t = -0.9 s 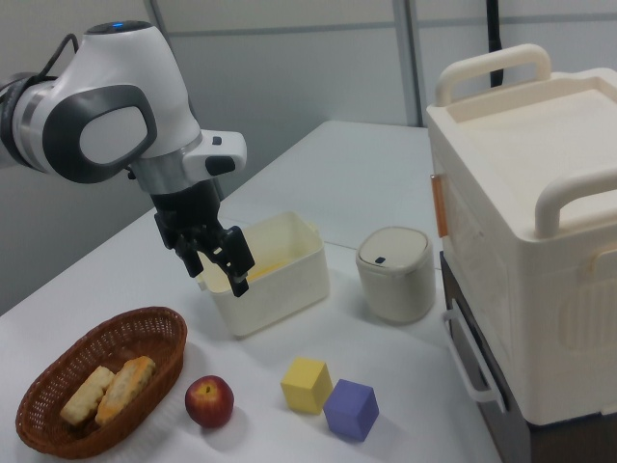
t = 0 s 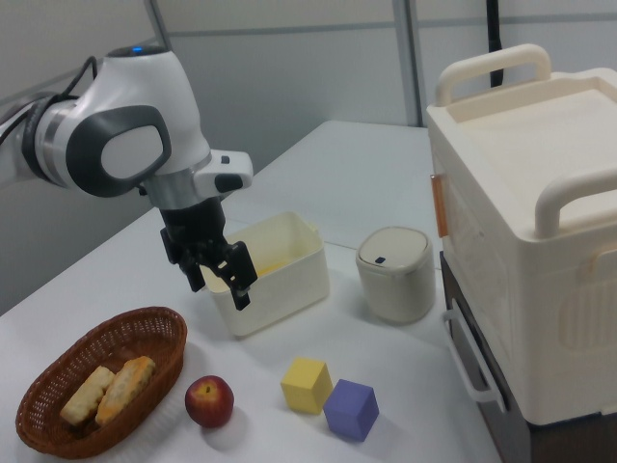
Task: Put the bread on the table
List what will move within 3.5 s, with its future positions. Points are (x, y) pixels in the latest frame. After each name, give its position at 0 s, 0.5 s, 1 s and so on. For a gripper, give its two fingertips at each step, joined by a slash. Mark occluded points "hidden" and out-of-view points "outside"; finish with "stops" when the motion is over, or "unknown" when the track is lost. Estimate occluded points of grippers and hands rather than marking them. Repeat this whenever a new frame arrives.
pale bread piece: (88, 395) (88, 395) (88, 395) (88, 396) (89, 397) (138, 378) (188, 358) (252, 367)
gripper: (243, 306)/(202, 290) (199, 317)/(157, 308) (135, 343)/(94, 341) (101, 377)/(65, 378) (97, 396)/(75, 397) (99, 354)/(87, 353) (191, 350)/(177, 348) (263, 342)/(227, 333)

